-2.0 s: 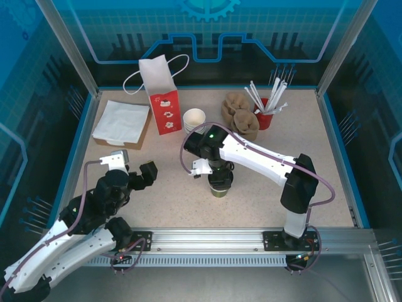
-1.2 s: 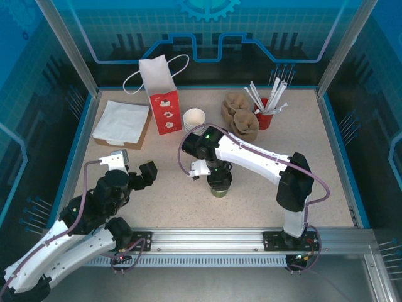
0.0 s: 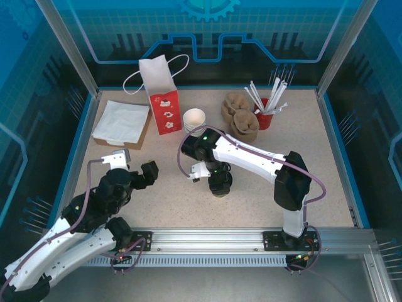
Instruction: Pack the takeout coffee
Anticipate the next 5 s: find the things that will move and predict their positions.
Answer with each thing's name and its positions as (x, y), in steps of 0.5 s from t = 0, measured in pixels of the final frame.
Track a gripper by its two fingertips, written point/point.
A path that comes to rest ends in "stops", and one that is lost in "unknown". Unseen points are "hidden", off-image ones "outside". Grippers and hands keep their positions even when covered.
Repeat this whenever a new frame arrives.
robot's left gripper: (129, 166)/(152, 162) (137, 166)/(159, 163) (179, 174)/(196, 170) (194, 179)/(209, 175) (200, 181)/(214, 176) (200, 183)/(213, 179) (202, 183)/(214, 179) (204, 182)/(214, 179) (206, 182)/(214, 180) (203, 183)/(215, 180) (192, 171)/(211, 166)
robot's right gripper: (224, 190)/(222, 170) (223, 188)/(223, 164) (232, 166)/(246, 156) (227, 173)/(240, 170) (226, 176)/(238, 174) (226, 178)/(237, 176) (227, 178)/(235, 176) (227, 179)/(234, 177) (227, 179)/(234, 178) (225, 176)/(237, 174) (226, 178)/(240, 179)

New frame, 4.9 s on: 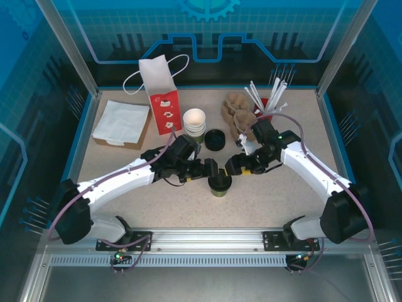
green paper cup: (220, 186) (219, 186) (215, 183) (211, 183) stops
black cup lid: (220, 179) (219, 179) (215, 177) (211, 177) stops
robot's left gripper: (197, 176)/(215, 172) (180, 164)/(200, 157) (175, 167)/(195, 161) (172, 172)/(190, 164) (187, 176)/(201, 169) (191, 181)/(203, 176) (193, 181)/(204, 177) (195, 180)/(203, 177) (196, 180)/(203, 177) (193, 181)/(203, 177) (190, 174)/(204, 169)
robot's right gripper: (227, 173)/(241, 173) (221, 180)/(233, 183) (213, 170)/(225, 173) (204, 163)/(215, 165) (223, 174)/(231, 175) (221, 179)/(227, 180) (222, 180)/(227, 181) (222, 181)/(226, 182) (222, 182)/(226, 182) (220, 176)/(229, 176) (223, 169)/(242, 165)

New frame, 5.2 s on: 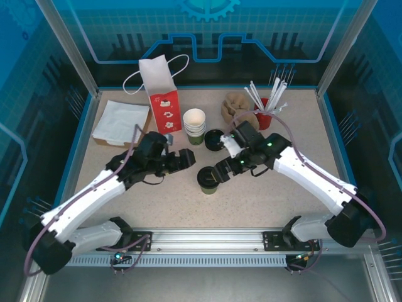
green paper cup: (209, 183) (209, 183) (209, 183) (209, 183) (216, 179) (228, 173) (240, 167) (257, 158) (277, 149) (281, 146) (281, 145)
black cup lid: (209, 177) (209, 177) (209, 177) (209, 177) (216, 173) (229, 167) (241, 161) (259, 152) (279, 142) (284, 140) (284, 139)
robot's left gripper: (175, 166)/(193, 160) (154, 172)/(174, 164) stops
robot's right gripper: (217, 175)/(235, 165) (204, 186)/(220, 168) (204, 187)/(217, 169) (203, 190)/(216, 170) (203, 191)/(215, 172) (205, 190)/(216, 173) (230, 173)/(245, 160) (258, 157)/(276, 150) (272, 148)/(290, 144) (274, 145)/(292, 141) (273, 144)/(294, 141)

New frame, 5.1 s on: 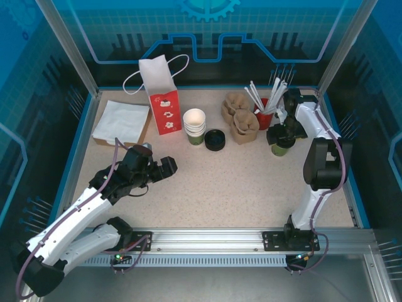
red and white paper bag: (161, 96) (161, 96) (161, 96) (161, 96) (161, 96) (161, 96) (161, 96) (161, 96) (162, 96) (152, 87) (141, 81)
robot's left gripper: (152, 173)/(173, 165) (152, 173)/(173, 165) (150, 172)/(170, 164) (149, 170)/(169, 161) (138, 155)/(159, 144) (126, 114)/(145, 103) (132, 83)/(151, 76) (139, 84)/(152, 81) (142, 83)/(146, 82) (141, 76)/(142, 76) (121, 68)/(121, 68)
robot's right gripper: (273, 144)/(294, 140) (278, 137)/(301, 133) (281, 130)/(307, 128) (283, 135)/(309, 134) (271, 135)/(293, 137) (270, 135)/(291, 137) (269, 139)/(290, 140) (269, 140)/(290, 141) (269, 141)/(290, 142) stops

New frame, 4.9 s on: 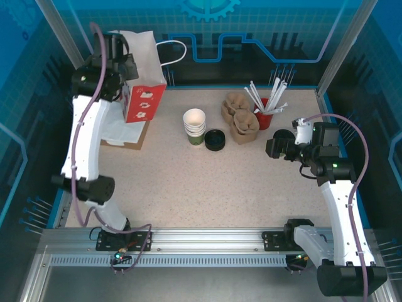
red and white paper bag: (141, 77) (148, 115) (175, 161) (188, 164) stops
brown pulp cup carrier: (240, 114) (240, 114) (240, 114) (240, 114) (240, 114) (240, 114) (240, 114) (243, 109) (248, 103) (253, 96) (254, 94)
white wrapped straw: (272, 110) (272, 110) (272, 110) (272, 110) (272, 110) (272, 110) (272, 110) hidden hidden hidden (266, 148)
robot's left gripper: (123, 65)/(123, 65) (123, 108)/(123, 108) (156, 149)/(156, 148) (169, 150)/(169, 150) (168, 155)/(177, 151) (150, 146)/(168, 140) (146, 146)/(165, 139) (144, 146)/(164, 139) (145, 146)/(165, 139) (161, 127)/(177, 121) (202, 106)/(218, 103)
robot's right gripper: (269, 144)/(290, 144) (266, 144)/(287, 145) (262, 145)/(283, 145) (253, 148)/(273, 146) (244, 142)/(261, 138) (237, 134)/(250, 128) (235, 131)/(243, 126) (239, 130)/(242, 128) (243, 123)/(244, 122) (250, 116)/(251, 115) (253, 118)/(254, 118)

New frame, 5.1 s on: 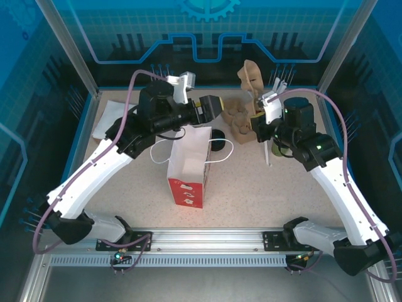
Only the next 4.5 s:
brown pulp cup carrier: (254, 94) (250, 97) (249, 97) (249, 97) (252, 100) (246, 102) (237, 105) (230, 107) (231, 105) (231, 102)
robot's left gripper: (207, 106)/(222, 103) (230, 106)/(244, 104) (243, 103)/(253, 102) (247, 105)/(253, 104) (249, 107)/(249, 107) (231, 106)/(231, 106) (217, 113)/(217, 113) (218, 119)/(218, 119) (218, 120)/(218, 120) (193, 117)/(201, 122)
robot's right gripper: (252, 118)/(253, 118) (248, 122)/(249, 121) (249, 121)/(250, 120) (247, 122)/(248, 122) (246, 125)/(249, 124) (247, 140)/(263, 123) (246, 125)/(258, 97) (228, 123)/(231, 103) (227, 116)/(229, 107) (231, 111)/(233, 103)

